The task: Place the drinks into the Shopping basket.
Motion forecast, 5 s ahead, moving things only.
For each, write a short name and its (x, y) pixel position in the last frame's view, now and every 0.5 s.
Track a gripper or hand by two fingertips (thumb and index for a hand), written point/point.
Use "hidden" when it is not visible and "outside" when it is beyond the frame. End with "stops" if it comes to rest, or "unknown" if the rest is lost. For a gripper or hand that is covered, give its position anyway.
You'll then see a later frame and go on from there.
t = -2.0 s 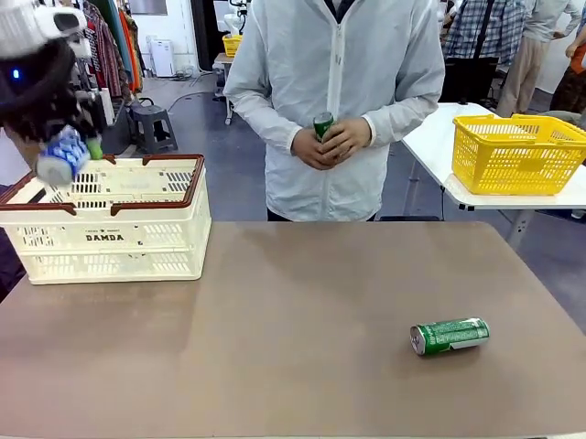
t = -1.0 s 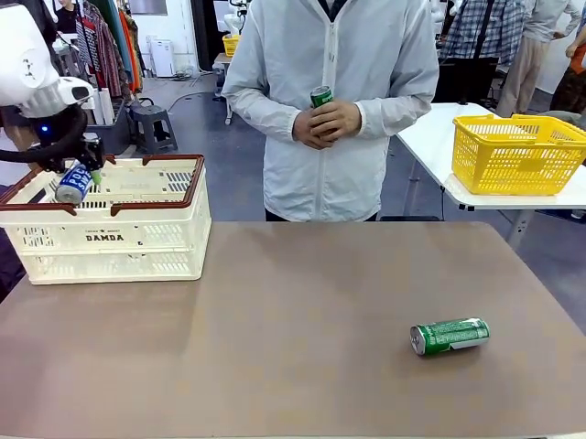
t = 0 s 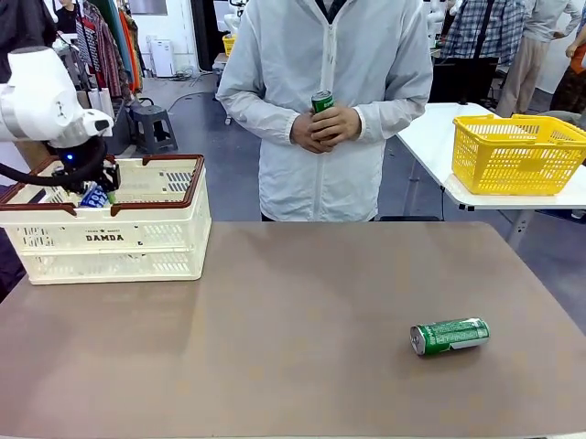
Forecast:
blue drink can: (92, 200) (96, 226) (99, 252) stops
robot's left gripper: (110, 203)/(89, 204) (110, 216)/(85, 217) (113, 207)/(76, 209) (107, 154)/(71, 165) (56, 125)/(47, 163) outside outside/(1, 235) stops
robot's right gripper: outside outside outside outside outside outside outside outside (574, 235)/(565, 196) (521, 296)/(480, 299) (524, 315)/(480, 324)

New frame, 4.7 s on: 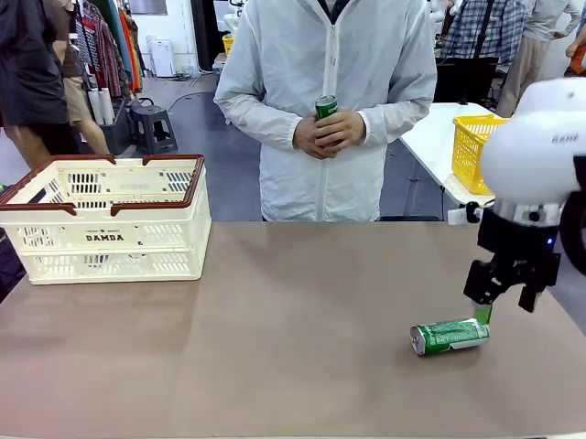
green and white drink can: (450, 336) (450, 336) (450, 336) (450, 336) (450, 336) (450, 336) (450, 337) (454, 335) (487, 298) (510, 272) (509, 272)
robot's right gripper: (525, 311)/(481, 321) (522, 314)/(479, 324) (483, 300)/(482, 331) (460, 290)/(485, 325) (457, 296)/(480, 331) (445, 318)/(469, 352) (446, 332)/(467, 360) (454, 342)/(466, 359) (482, 317)/(483, 331) (515, 291)/(496, 299) (513, 290)/(491, 296)

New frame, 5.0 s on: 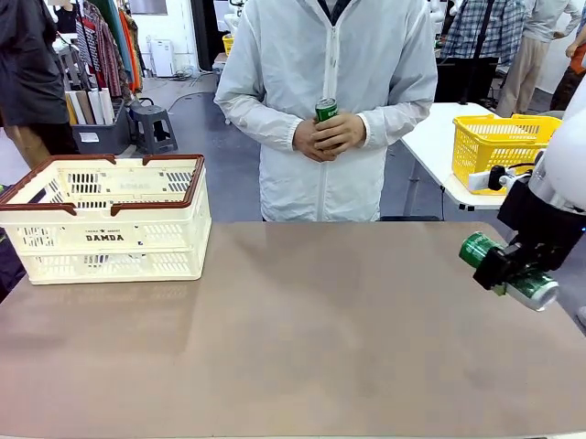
green and white drink can: (509, 272) (510, 267) (511, 262) (504, 260) (465, 267) (426, 274) (362, 292) (303, 312) (288, 321) (285, 323) (280, 322)
green drink can: (327, 124) (298, 171) (269, 218) (245, 255) (245, 253) stops
hand on the left: (320, 122)/(337, 147) (300, 174)/(304, 193) (279, 227)/(271, 239) (261, 266)/(243, 274) (251, 251)/(237, 264) (241, 236)/(231, 253) (236, 231)/(227, 250) (235, 233)/(226, 251) (243, 233)/(234, 251) (259, 231)/(251, 250) (273, 228)/(266, 247)
hand on the right: (334, 116)/(315, 127) (334, 121)/(318, 132) (334, 125)/(320, 138) (334, 137)/(324, 150) (337, 174)/(334, 189) (340, 212)/(343, 229) outside outside outside outside outside
robot's right gripper: (513, 290)/(491, 296) (412, 294)/(386, 287) (349, 301)/(326, 293) (542, 283)/(514, 267) outside/(561, 258) (489, 279)/(461, 272) (358, 317)/(334, 316) (307, 337)/(285, 335) (295, 343)/(275, 342) (298, 340)/(267, 337) (302, 336)/(258, 330)

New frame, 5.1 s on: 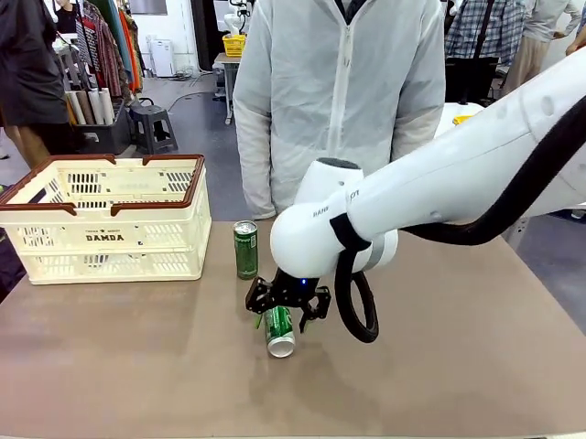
robot's left gripper: outside outside outside outside outside (156, 204)/(116, 232) (275, 265)/(225, 269) (304, 276)/(255, 275) (304, 276)/(257, 277) (296, 303)/(252, 305) (297, 321)/(255, 324)
robot's right gripper: (300, 332)/(256, 325) (376, 281)/(330, 261) outside outside outside stops

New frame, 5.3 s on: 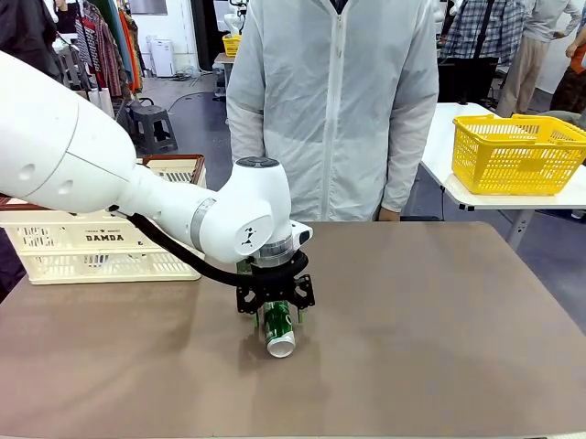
green and white drink can: (278, 322) (277, 322) (273, 311) (229, 285) (127, 291) (112, 294) (100, 237) (124, 135) (144, 167) (145, 176) (152, 187)
robot's left gripper: (299, 320)/(258, 323) (290, 324)/(266, 326) (289, 318)/(267, 319) (256, 293)/(230, 290) (158, 286)/(126, 282) (142, 297)/(110, 292) (128, 256)/(97, 255) (143, 147)/(118, 150) (157, 177)/(136, 178) (158, 184)/(137, 183) (163, 198)/(143, 197)

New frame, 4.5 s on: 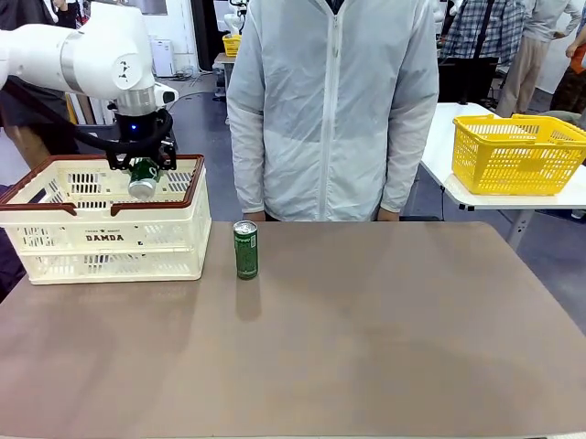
green and white drink can: (145, 176) (152, 187) (160, 198) (163, 233) (163, 243) stops
hand on the right: (377, 223)/(382, 241) (378, 223)/(383, 241) (379, 223)/(383, 241) (379, 223)/(384, 241) (378, 224)/(383, 242) (377, 224)/(382, 242) (377, 224)/(382, 242) (366, 225)/(368, 243) (351, 225)/(352, 244) (346, 226)/(345, 245) (354, 227)/(355, 246)
robot's left gripper: (158, 184)/(137, 183) (163, 198)/(143, 197) (174, 215)/(155, 215) (180, 206)/(149, 207) (180, 192)/(143, 194) (159, 127)/(123, 145) (31, 150)/(27, 192) outside outside outside (65, 151)/(53, 192)

